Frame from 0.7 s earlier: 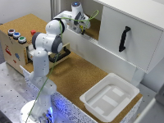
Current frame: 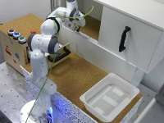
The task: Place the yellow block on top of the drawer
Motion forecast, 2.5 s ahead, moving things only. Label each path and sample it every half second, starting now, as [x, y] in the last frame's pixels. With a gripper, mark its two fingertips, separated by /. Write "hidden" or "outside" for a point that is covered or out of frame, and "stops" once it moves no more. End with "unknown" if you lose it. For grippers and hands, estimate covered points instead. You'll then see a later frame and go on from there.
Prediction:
gripper: [78, 26]/[75, 24] [64, 28]/[61, 27] [50, 30]/[47, 29] [44, 29]/[40, 29] [44, 28]/[40, 28] [43, 27]/[40, 28]

